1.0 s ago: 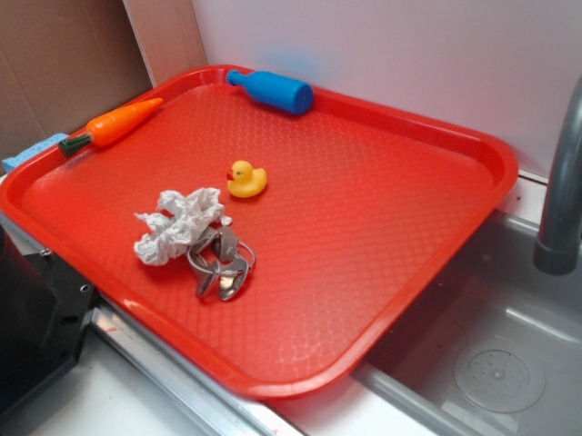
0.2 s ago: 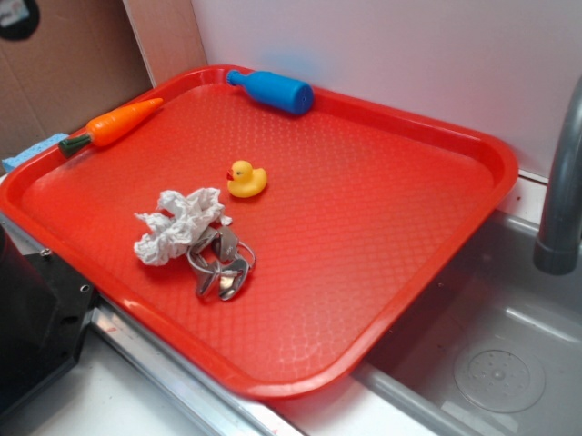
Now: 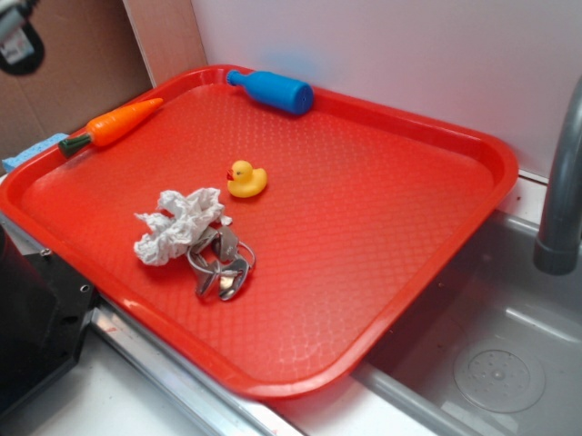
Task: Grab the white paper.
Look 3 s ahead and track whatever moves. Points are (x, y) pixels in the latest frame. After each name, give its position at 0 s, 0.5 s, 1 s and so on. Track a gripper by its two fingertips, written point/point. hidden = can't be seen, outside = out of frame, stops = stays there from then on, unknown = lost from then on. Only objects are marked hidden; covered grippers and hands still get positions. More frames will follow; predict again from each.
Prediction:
crumpled white paper: (179, 225) (179, 225) (178, 228) (174, 233) (158, 214) (132, 162) (105, 109)
metal keys on a ring: (221, 262) (221, 262) (221, 262) (218, 262) (208, 257) (200, 251) (192, 246)
robot's right gripper: (21, 46)/(51, 74) (109, 126)/(122, 168) (183, 179)/(198, 228) (208, 208)/(222, 254) (190, 224)/(198, 246) (184, 219)/(189, 231) (158, 103)/(171, 110)

